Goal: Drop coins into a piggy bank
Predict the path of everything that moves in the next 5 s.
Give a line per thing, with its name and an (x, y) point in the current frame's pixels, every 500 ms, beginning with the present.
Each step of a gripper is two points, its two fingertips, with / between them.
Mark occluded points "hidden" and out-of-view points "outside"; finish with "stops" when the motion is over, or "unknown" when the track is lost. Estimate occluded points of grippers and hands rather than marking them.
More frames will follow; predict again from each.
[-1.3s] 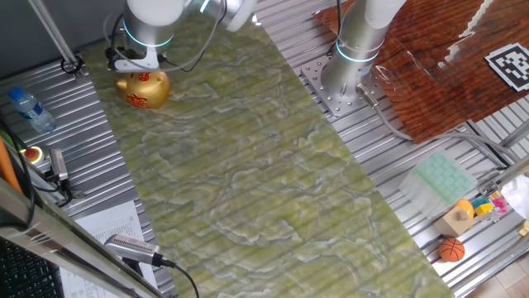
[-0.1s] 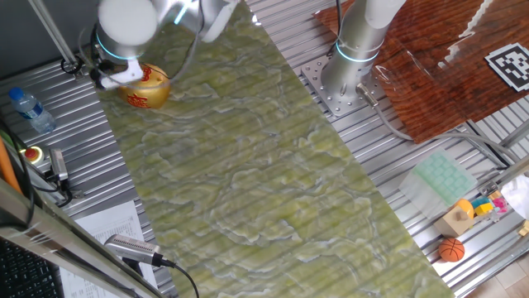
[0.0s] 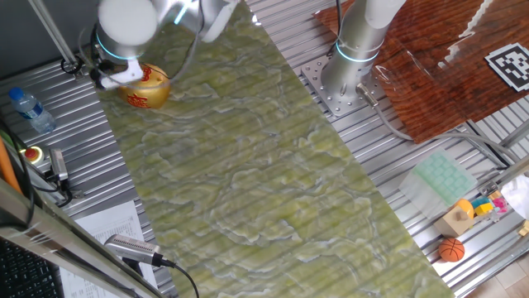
gripper: (120, 63)/(112, 66) (127, 70)/(120, 73) (139, 63)/(132, 67) (138, 56)/(132, 61) (135, 54)/(128, 59) (134, 58)/(128, 62) (133, 60)/(127, 64) (130, 62)/(124, 67) (127, 64)/(122, 69) (127, 65)/(122, 71) (128, 69)/(123, 74)

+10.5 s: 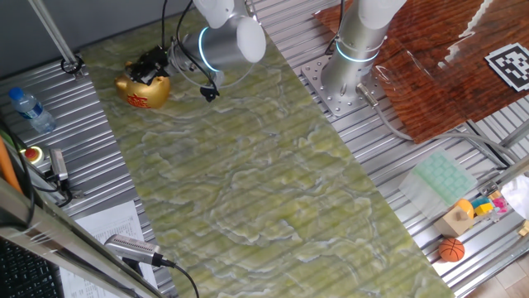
gripper: (132, 68)/(128, 74) (132, 68)/(128, 74) (132, 68)/(129, 74) (132, 68)/(129, 74) (132, 68)/(129, 74) (132, 68)/(129, 74) (132, 69)/(129, 74) (134, 67)/(128, 77) (132, 67)/(127, 77) (124, 68)/(121, 73) (121, 72)/(121, 72)

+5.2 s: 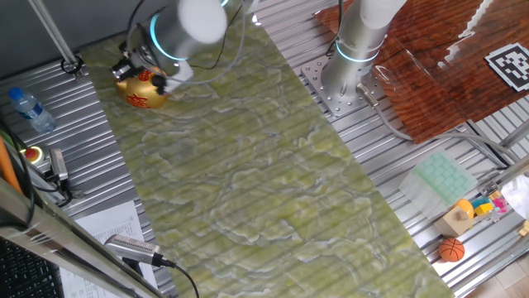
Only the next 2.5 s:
gripper: (121, 73)/(121, 73) (125, 74)/(125, 74) (127, 75)/(127, 75) (130, 76)/(130, 76) (136, 76)/(136, 76) (141, 81)/(141, 81)

